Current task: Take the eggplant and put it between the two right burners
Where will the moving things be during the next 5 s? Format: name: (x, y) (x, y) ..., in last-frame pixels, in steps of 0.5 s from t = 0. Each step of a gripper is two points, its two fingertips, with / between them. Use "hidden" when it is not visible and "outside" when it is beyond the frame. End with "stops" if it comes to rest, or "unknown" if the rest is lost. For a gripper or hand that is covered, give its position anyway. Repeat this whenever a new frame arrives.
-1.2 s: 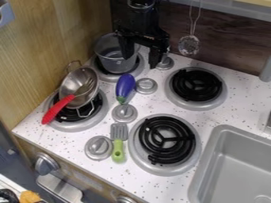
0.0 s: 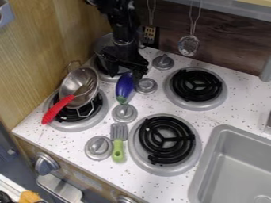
purple toy eggplant: (125, 88) (124, 87) (124, 87) (128, 86) (135, 84) (157, 89) (173, 99) (180, 104) (179, 105) (176, 104) (177, 104)
black robot gripper: (113, 77)/(135, 85) (114, 82)/(134, 89) (114, 87)/(133, 93) (118, 89)/(138, 93) (124, 88)/(147, 91) (144, 96)/(170, 90) (162, 108)/(182, 96) (170, 113)/(186, 99) (169, 114)/(187, 99) (166, 112)/(189, 95) (169, 100)/(194, 87)

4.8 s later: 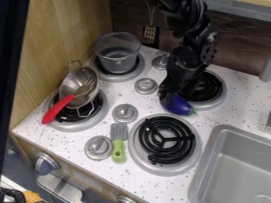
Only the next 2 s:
black robot gripper: (168, 106)/(193, 89) (166, 92)/(190, 84) (141, 83)/(171, 85) (148, 83)/(176, 87) (161, 85)/(192, 88)

